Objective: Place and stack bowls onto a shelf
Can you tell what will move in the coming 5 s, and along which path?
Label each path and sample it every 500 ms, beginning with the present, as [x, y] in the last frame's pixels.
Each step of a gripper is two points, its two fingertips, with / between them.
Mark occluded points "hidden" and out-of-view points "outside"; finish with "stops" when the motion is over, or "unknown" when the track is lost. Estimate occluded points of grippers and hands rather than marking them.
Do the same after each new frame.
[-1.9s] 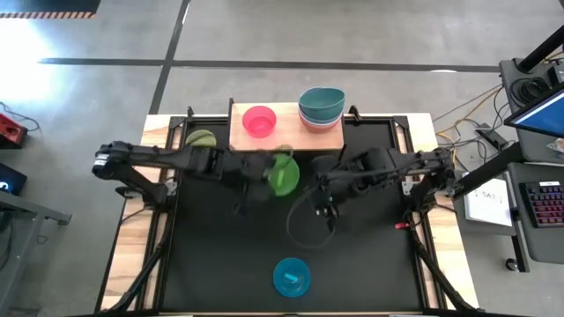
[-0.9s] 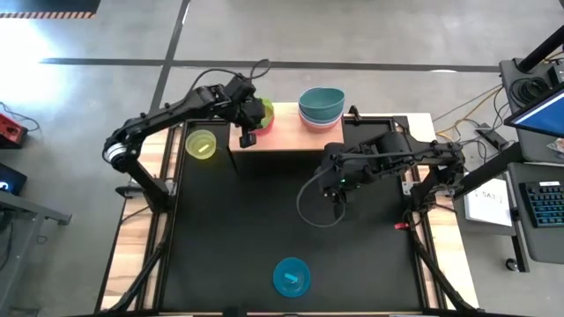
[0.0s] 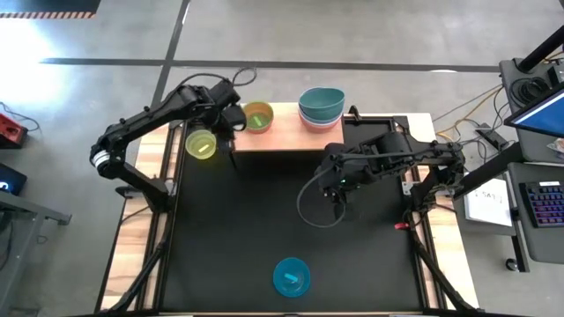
small yellow bowl: [201, 144] [201, 144] hidden hidden [201, 145] [202, 145] hidden [200, 114] [230, 101] [247, 105] [254, 111]
left gripper: [245, 124]/[238, 129] [218, 148]/[210, 154] [214, 153]/[204, 159] [211, 152]/[202, 159] [208, 151]/[202, 159] [206, 153]/[203, 158] [206, 147]/[203, 150] [210, 125]/[207, 129] [233, 112]/[229, 115] [248, 114]/[245, 118] [254, 120]/[250, 123]
right gripper: [323, 166]/[320, 184] [327, 174]/[325, 193] [328, 180]/[326, 199] [330, 184]/[328, 203] [333, 187]/[331, 206] [334, 186]/[332, 205] [334, 186]/[332, 204] [334, 186]/[332, 204] [330, 191]/[329, 210] [330, 214]/[332, 232] [330, 217]/[332, 235]

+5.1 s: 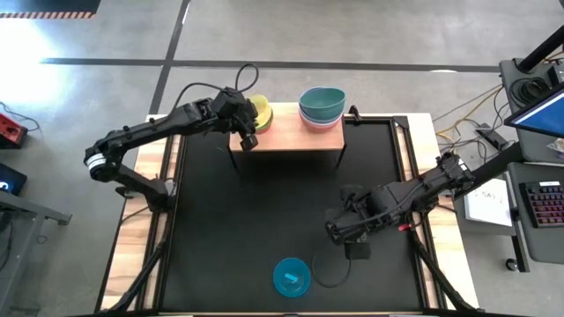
small blue bowl: [292, 277] [292, 277] [292, 277] [292, 277] [292, 277] [292, 277] [292, 276] [296, 268] [294, 263] [285, 265] [280, 261]
left gripper: [255, 121]/[251, 124] [253, 127]/[249, 136] [249, 142]/[249, 151] [248, 152]/[247, 160] [248, 156]/[247, 164] [248, 157]/[247, 165] [248, 157]/[248, 165] [247, 174]/[243, 182] [247, 210]/[239, 220] [255, 237]/[246, 248] [269, 252]/[260, 263]
right gripper: [330, 217]/[332, 236] [326, 224]/[328, 242] [318, 245]/[321, 262] [314, 264]/[317, 281] [309, 268]/[312, 285] [304, 273]/[308, 285] [301, 277]/[306, 283] [305, 272]/[309, 275] [307, 266]/[311, 269] [301, 265]/[306, 269] [297, 261]/[301, 264]

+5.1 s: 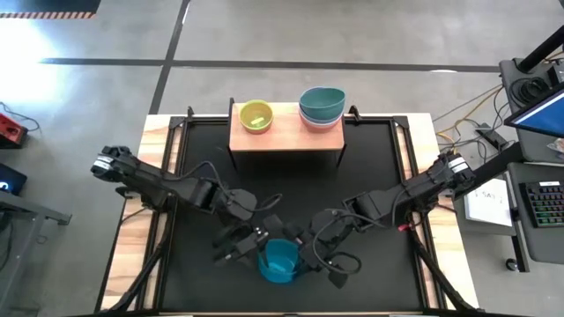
small blue bowl: [279, 261] [280, 259] [280, 213] [279, 166] [267, 125] [257, 110] stops
left gripper: [271, 254]/[263, 266] [266, 260]/[262, 263] [267, 214]/[263, 217] [268, 169]/[264, 172] [263, 130]/[259, 134] [259, 118]/[254, 122] stops
right gripper: [296, 260]/[300, 263] [295, 256]/[300, 266] [311, 238]/[314, 250] [327, 220]/[328, 234] [337, 208]/[340, 223] [350, 171]/[352, 186] [344, 127]/[347, 140] [334, 112]/[338, 122] [330, 111]/[334, 119] [326, 109]/[330, 117] [325, 110]/[330, 117]

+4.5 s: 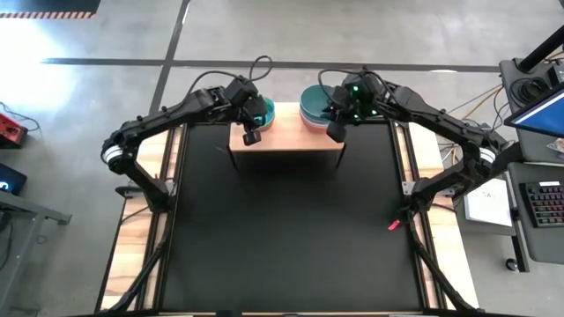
left gripper: [260, 121]/[256, 124] [260, 120]/[255, 124] [259, 120]/[255, 123] [249, 120]/[246, 125] [235, 120]/[235, 127] [236, 137]/[236, 145] [240, 159]/[240, 166] [240, 167]/[240, 173] stops
right gripper: [326, 109]/[330, 117] [325, 110]/[330, 117] [324, 110]/[329, 117] [332, 111]/[335, 118] [343, 112]/[342, 119] [345, 131]/[344, 137] [345, 154]/[344, 159] [345, 166]/[344, 170] stops

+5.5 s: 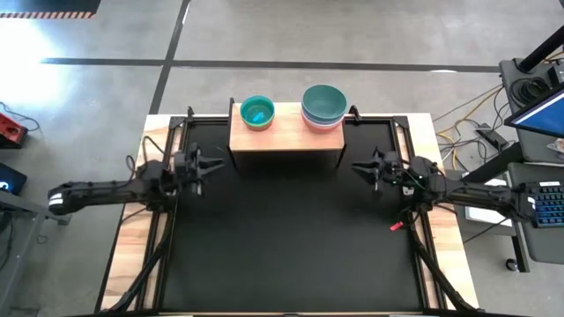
left gripper: [225, 159]/[225, 165] [204, 153]/[205, 159] stops
right gripper: [352, 163]/[351, 167] [365, 158]/[365, 163] [373, 156]/[372, 161] stops

